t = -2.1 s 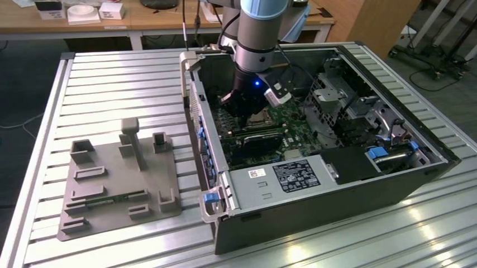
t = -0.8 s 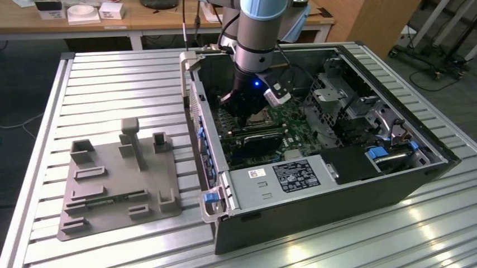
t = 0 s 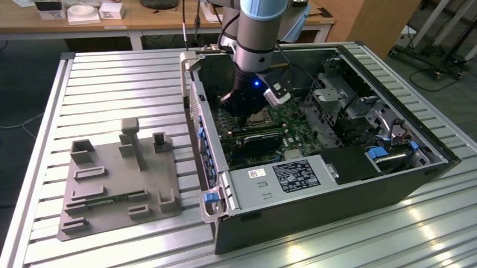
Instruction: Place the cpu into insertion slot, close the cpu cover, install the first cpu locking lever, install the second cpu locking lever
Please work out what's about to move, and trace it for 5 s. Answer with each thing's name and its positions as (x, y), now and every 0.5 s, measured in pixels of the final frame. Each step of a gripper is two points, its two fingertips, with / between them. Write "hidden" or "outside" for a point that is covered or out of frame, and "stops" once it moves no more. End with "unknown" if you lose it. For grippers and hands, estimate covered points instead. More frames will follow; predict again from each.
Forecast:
gripper: (242, 126)/(242, 126) (242, 126)/(242, 126) (242, 125)/(242, 125) (242, 123)/(242, 123) (243, 121)/(242, 121) (243, 119)/(243, 119) (246, 118)/(246, 118) (250, 117)/(250, 117) (252, 115)/(252, 115) (254, 114)/(254, 114) (255, 113)/(255, 113)

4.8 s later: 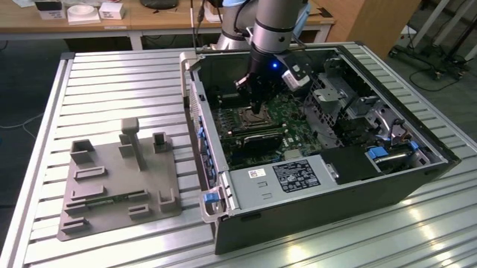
gripper: (255, 113)/(255, 113) (256, 113)/(256, 113) (256, 115)/(256, 115) (257, 117)/(257, 117) (258, 118)/(258, 118) (257, 118)/(257, 118) (257, 119)/(257, 119) (255, 120)/(255, 120) (254, 120)/(254, 120) (253, 121)/(253, 121) (251, 122)/(251, 122)

